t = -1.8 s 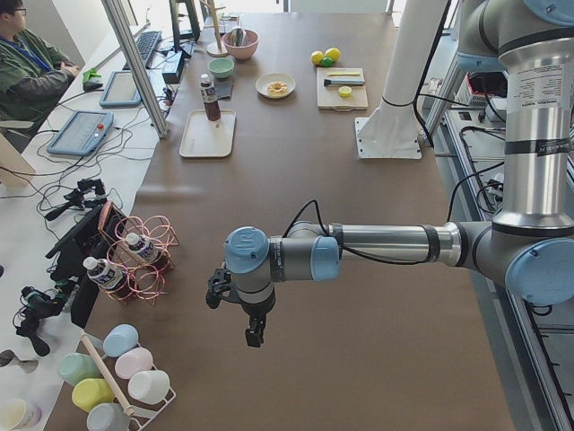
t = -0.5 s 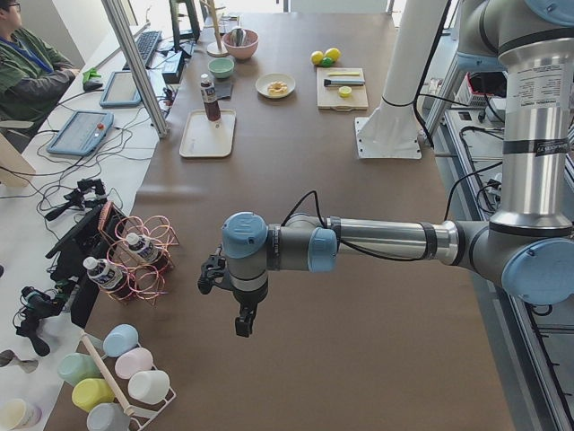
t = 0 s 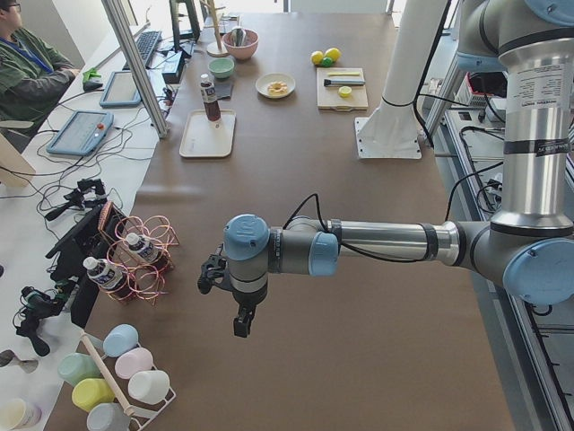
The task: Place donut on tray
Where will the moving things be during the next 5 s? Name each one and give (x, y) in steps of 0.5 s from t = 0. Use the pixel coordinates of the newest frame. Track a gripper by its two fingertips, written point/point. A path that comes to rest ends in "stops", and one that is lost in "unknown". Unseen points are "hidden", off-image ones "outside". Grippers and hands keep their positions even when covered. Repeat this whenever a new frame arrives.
glazed twisted donut: (278, 87) (278, 87) (278, 87) (278, 87) (278, 87) (278, 87) (278, 87) (275, 91) (267, 100) (260, 109) (270, 135)
round cream plate: (275, 85) (275, 85) (275, 85) (275, 85) (275, 85) (275, 85) (275, 85) (272, 88) (264, 96) (257, 105) (272, 128)
robot's left gripper: (244, 330)/(256, 298) (233, 306)/(247, 275) (227, 286)/(242, 257) (228, 278)/(244, 250) (229, 277)/(245, 248) (229, 276)/(245, 248) (228, 276)/(245, 247) (227, 275)/(244, 247) (229, 266)/(243, 237) (235, 235)/(245, 206) (240, 211)/(247, 183)
robot's right gripper: (274, 5)/outside (273, 7)/outside (275, 27)/(273, 19) (275, 58)/(275, 51) (277, 76)/(279, 71) (281, 81)/(282, 76) (281, 81)/(283, 78) (277, 80)/(277, 80) (265, 82)/(265, 82) (265, 102)/(266, 102) (282, 118)/(282, 117)

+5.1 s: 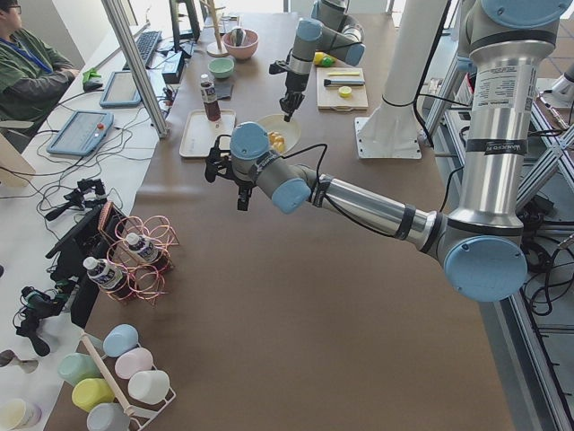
glazed twisted donut: (273, 142) (268, 149) (264, 156) (260, 162) (260, 160) (259, 158) (260, 156) (262, 152) (250, 152) (234, 151) (214, 140)
round cream plate: (276, 135) (274, 141) (271, 148) (269, 154) (270, 153) (271, 152) (272, 150) (274, 148) (255, 148) (233, 148) (211, 136)
robot's left gripper: (243, 205)/(248, 178) (251, 193)/(255, 166) (256, 189)/(259, 165) (268, 172)/(268, 168) (270, 176)/(270, 169) (270, 175)/(270, 170) (270, 174)/(270, 173) (269, 176)/(269, 175) (261, 181)/(261, 180) (242, 165)/(242, 164) (225, 149)/(224, 148)
robot's right gripper: (285, 123)/(286, 123) (295, 138)/(295, 138) (291, 147)/(292, 147) (287, 146)/(288, 145) (285, 143)/(286, 143) (285, 143)/(286, 143) (284, 141)/(285, 141) (277, 134)/(288, 133) (270, 117)/(283, 114) (255, 96)/(266, 90) (241, 74)/(247, 64)

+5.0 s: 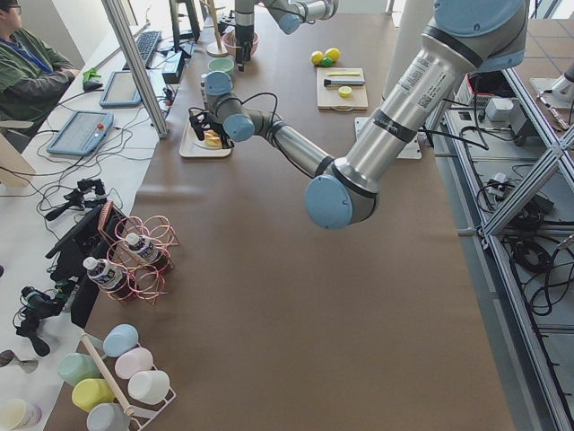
glazed twisted donut: (213, 139) (205, 139) (197, 138) (200, 138) (205, 138) stops
round cream plate: (211, 136) (201, 135) (192, 135) (195, 135) (199, 135) stops
robot's left gripper: (224, 149)/(224, 148) (205, 146)/(205, 146) (208, 147)/(208, 147) (214, 142)/(211, 134) (226, 155)/(223, 136) (218, 204)/(223, 183) (214, 267)/(226, 241) (232, 313)/(241, 281) (239, 329)/(247, 296) (241, 332)/(249, 299) (243, 331)/(250, 298)
robot's right gripper: (241, 73)/(247, 64) (247, 54)/(250, 44) (256, 40)/(257, 31) (260, 36)/(260, 27) (263, 23)/(261, 14) (271, 13)/(269, 5) (273, 12)/(271, 4) stops

